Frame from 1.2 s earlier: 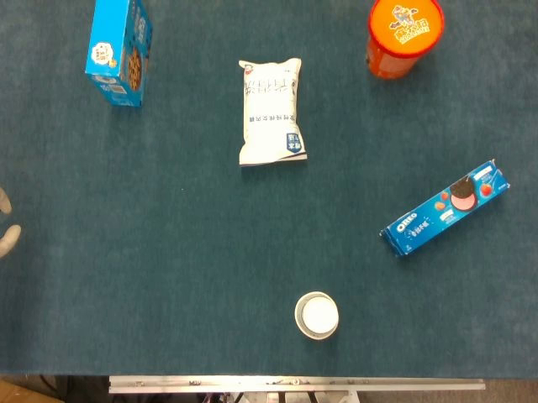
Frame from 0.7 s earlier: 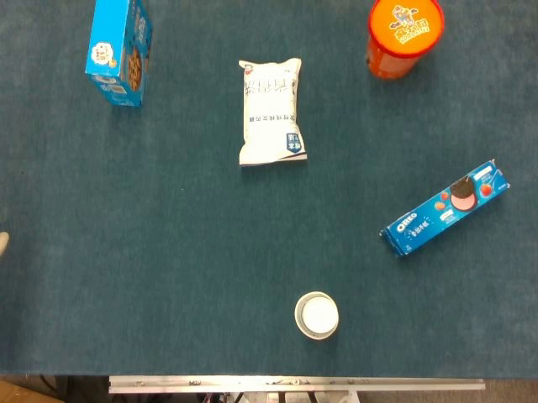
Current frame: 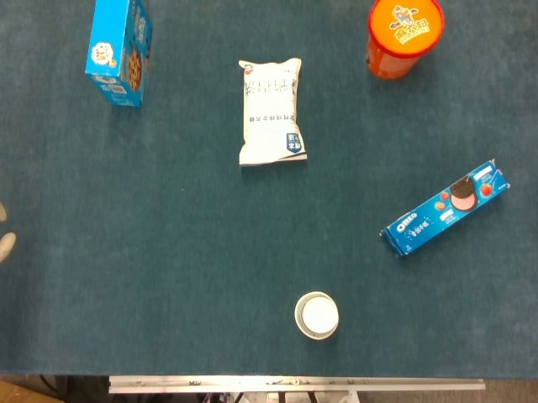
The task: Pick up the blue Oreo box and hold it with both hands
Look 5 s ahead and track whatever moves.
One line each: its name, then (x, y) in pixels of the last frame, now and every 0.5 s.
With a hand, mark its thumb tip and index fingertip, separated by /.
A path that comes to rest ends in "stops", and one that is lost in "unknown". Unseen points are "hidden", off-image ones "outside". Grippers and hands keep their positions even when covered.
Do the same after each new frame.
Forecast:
blue Oreo box: (445, 208) (445, 208) (445, 208) (445, 208) (445, 211) (441, 205) (424, 187) (388, 173) (338, 165) (307, 166) (291, 167)
left robot hand: (12, 236)/(3, 217) (3, 242)/(0, 220) (0, 246)/(0, 222) (0, 247)/(0, 222) outside (2, 242)/(0, 213) (19, 238)/(13, 208) (69, 235)/(68, 180) (123, 232)/(129, 151) (173, 228)/(184, 141) (200, 228)/(212, 141)
right robot hand: outside (517, 212)/(495, 141) (493, 214)/(466, 151) (486, 214)/(465, 163) (479, 216)/(464, 175) (472, 209)/(463, 172) (455, 193)/(448, 155) (421, 178)/(412, 139) (372, 169)/(360, 130) (340, 170)/(328, 132) (323, 172)/(313, 133)

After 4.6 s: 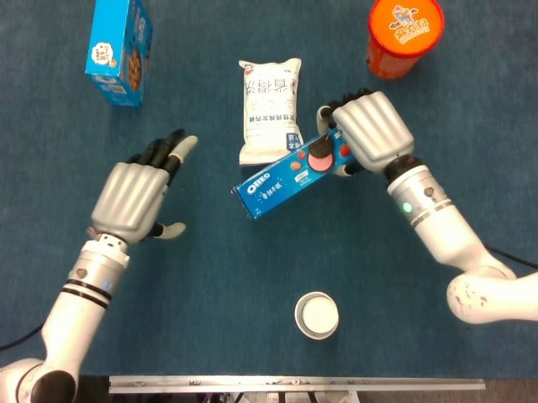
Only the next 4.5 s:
blue Oreo box: (302, 167) (288, 167) (275, 166) (266, 167) (261, 172) (259, 174) (260, 174) (260, 174) stops
left robot hand: (183, 227)/(195, 139) (204, 228)/(216, 141) (221, 228)/(232, 141) (225, 221)/(228, 133) (228, 218)/(227, 131) (229, 215)/(228, 142) (231, 214)/(228, 163) (235, 213)/(228, 169) (236, 210)/(229, 167) (236, 207)/(228, 165)
right robot hand: (335, 170)/(323, 133) (321, 172)/(311, 133) (307, 173)/(300, 133) (298, 175)/(293, 135) (291, 181)/(286, 140) (289, 183)/(284, 143) (289, 183)/(285, 143) (290, 183)/(285, 143) (289, 182)/(284, 141) (288, 180)/(282, 139)

